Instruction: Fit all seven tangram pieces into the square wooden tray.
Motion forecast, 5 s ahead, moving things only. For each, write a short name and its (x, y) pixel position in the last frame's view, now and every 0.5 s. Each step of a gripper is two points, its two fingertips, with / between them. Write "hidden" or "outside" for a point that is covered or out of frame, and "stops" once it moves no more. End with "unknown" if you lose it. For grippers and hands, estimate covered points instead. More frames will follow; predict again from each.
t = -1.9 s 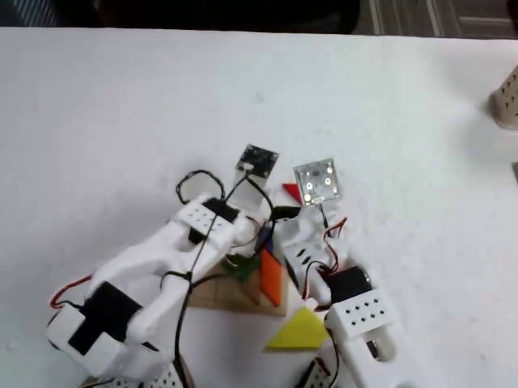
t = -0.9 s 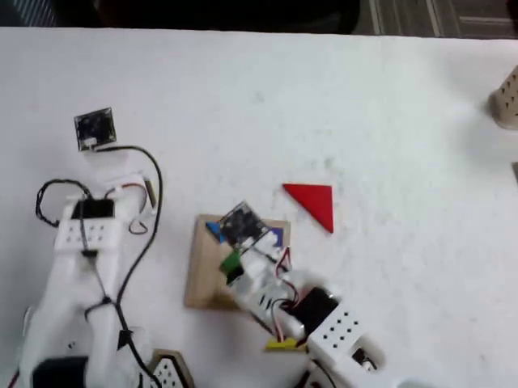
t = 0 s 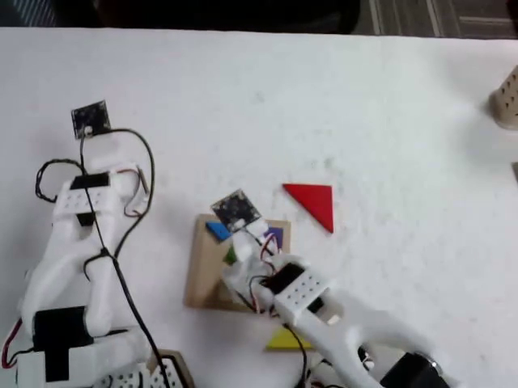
green square: (241, 255) (242, 249) (241, 244) (241, 241) (241, 241) hidden hidden (244, 241) stops
right gripper: (254, 270)/(246, 276) (258, 263)/(250, 269) (258, 258)/(250, 264) (256, 254)/(248, 260) (255, 266)/(247, 272) (254, 284)/(247, 290) (257, 275)/(249, 282) (266, 263)/(258, 269) (285, 249)/(276, 253) (307, 227)/(294, 233) (315, 205)/(294, 217)

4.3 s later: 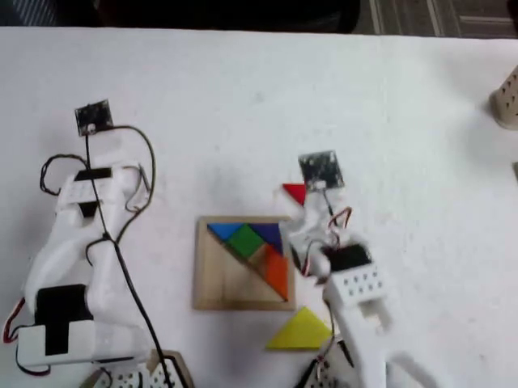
right gripper: (304, 236)/(295, 239) (312, 214)/(294, 223) (319, 192)/(294, 207) (321, 194)/(298, 211) (322, 195)/(301, 215) (322, 195)/(302, 214) (322, 196)/(304, 214) (321, 194)/(303, 213) (319, 192)/(303, 210) (318, 190)/(303, 206) (314, 185)/(299, 201)

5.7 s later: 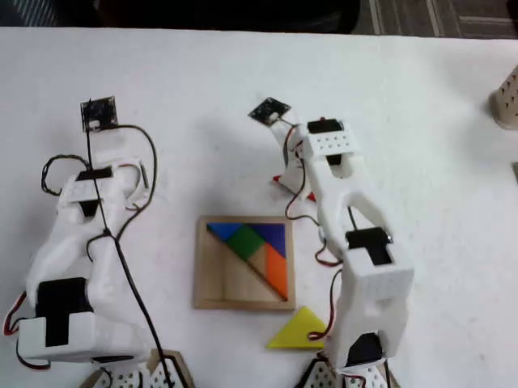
large red triangle: (307, 185) (306, 184) (305, 185) (304, 185) (260, 223) (238, 244) (223, 259) (222, 263) (226, 263) stops
left gripper: (121, 192)/(131, 190) (121, 192)/(130, 191) (121, 192)/(130, 191) (121, 192)/(130, 191) (121, 192)/(130, 191) (121, 192)/(130, 191) (121, 192)/(130, 191) (121, 192)/(130, 191) (120, 193)/(130, 191) (168, 223)/(177, 225) (226, 252)/(235, 257)
right gripper: (309, 177)/(294, 192) (308, 179)/(295, 193) (307, 179)/(295, 193) (307, 179)/(295, 193) (261, 213)/(248, 223) (241, 232)/(228, 242) (226, 245)/(212, 255) (223, 248)/(208, 260) (240, 247)/(221, 259) (303, 221)/(284, 229) (321, 210)/(302, 216)

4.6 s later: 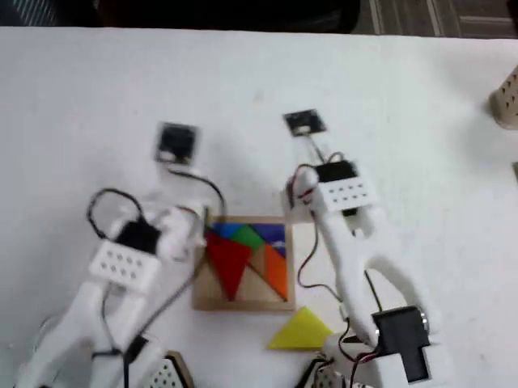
square wooden tray: (244, 263) (244, 263) (244, 263) (244, 263) (244, 263) (244, 263) (244, 263) (244, 263) (243, 261) (241, 254) (238, 247)
large red triangle: (227, 262) (227, 262) (227, 264) (226, 263) (221, 262) (218, 262) (218, 262) (218, 262) (217, 262) (214, 259) (212, 257)
green square: (244, 241) hidden hidden hidden hidden (244, 241) (244, 241) (244, 241) (242, 239) (236, 233) (230, 226)
small blue triangle: (224, 230) (224, 230) (224, 230) hidden hidden (224, 230) (224, 230) (224, 230) (221, 229) (214, 227) (206, 224)
purple triangle: (273, 234) (273, 234) (273, 234) (273, 234) (273, 234) (273, 234) (273, 234) (273, 235) (270, 231) (261, 220) (253, 209)
orange parallelogram: (276, 272) (276, 272) (276, 272) (276, 272) (276, 272) (276, 272) (276, 272) (276, 272) (275, 267) (273, 254) (270, 242)
left gripper: (180, 230)/(189, 233) (238, 258)/(246, 263) (236, 263)/(244, 268) (234, 257)/(243, 262) (228, 258)/(237, 262) (234, 268)/(243, 273) (228, 281)/(235, 288) (233, 297)/(238, 304) (240, 302)/(245, 309) (246, 292)/(251, 299) (251, 282)/(257, 289)
right gripper: (316, 214)/(298, 221) (322, 209)/(303, 215) (322, 209)/(303, 214) (322, 209)/(303, 214) (322, 209)/(303, 214) (322, 209)/(303, 214) (322, 209)/(303, 215) (322, 209)/(303, 215) (323, 206)/(304, 211) (325, 201)/(306, 204) (327, 195)/(308, 197)

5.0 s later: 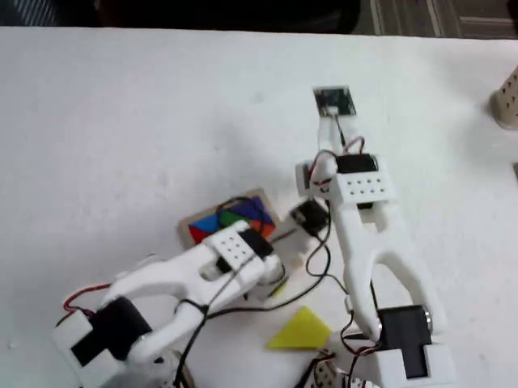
square wooden tray: (238, 247) (246, 244) (246, 244) (246, 244) (246, 244) (246, 244) (241, 239) (214, 211) (207, 205) stops
large red triangle: (212, 257) (225, 261) (225, 261) (225, 261) (225, 261) (225, 261) (222, 256) (206, 230) (201, 224) stops
green square: (230, 226) (233, 227) hidden hidden hidden (233, 227) (233, 227) hidden hidden (190, 196) (190, 196)
small blue triangle: (206, 224) (210, 230) hidden hidden hidden (210, 230) (210, 230) hidden (172, 212) stops
purple triangle: (253, 209) (251, 206) (251, 206) (251, 206) (251, 206) (251, 206) (243, 201) (202, 178) hidden (192, 173) (192, 173)
orange parallelogram: (270, 242) (276, 230) (276, 230) (276, 230) (276, 230) (276, 230) (276, 230) hidden hidden (226, 179) (226, 179)
left gripper: (251, 282)/(257, 289) (265, 276)/(273, 283) (264, 264)/(271, 271) (262, 252)/(269, 259) (262, 248)/(268, 255) (267, 271)/(271, 280) (261, 267)/(267, 275) (243, 218)/(251, 223) (226, 191)/(236, 194) (163, 200)/(173, 200) (139, 199)/(149, 198)
right gripper: (327, 195)/(308, 197) (325, 182)/(305, 183) (355, 193)/(336, 192) (386, 205)/(368, 201) (411, 215)/(392, 208) (410, 217)/(392, 210) (410, 217)/(392, 210) (410, 218)/(391, 212) (382, 220)/(363, 220) (342, 261)/(332, 275) (318, 300)/(317, 320)

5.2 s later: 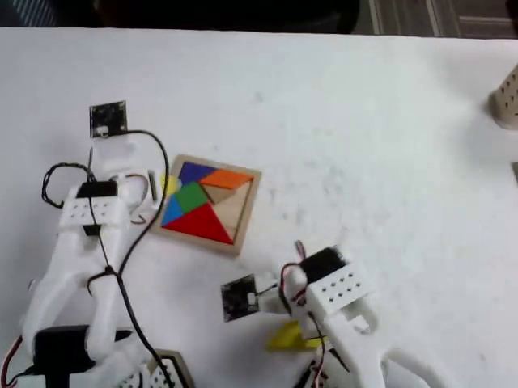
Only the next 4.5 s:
large yellow triangle: (303, 333) (304, 330) (305, 327) (305, 327) (305, 327) (307, 327) (307, 317) (307, 310) (308, 310) (310, 266)
left gripper: (134, 196)/(145, 196) (136, 196)/(146, 196) (148, 205)/(158, 206) (203, 257)/(211, 264) (244, 327)/(247, 336) (273, 322)/(276, 332) (269, 278)/(280, 293) (270, 264)/(283, 284) (288, 282)/(297, 306) (291, 249)/(303, 267)
right gripper: (310, 315)/(312, 336) (318, 293)/(315, 312) (348, 273)/(339, 287) (447, 260)/(430, 262) (475, 261)/(459, 260) (493, 264)/(477, 261) stops

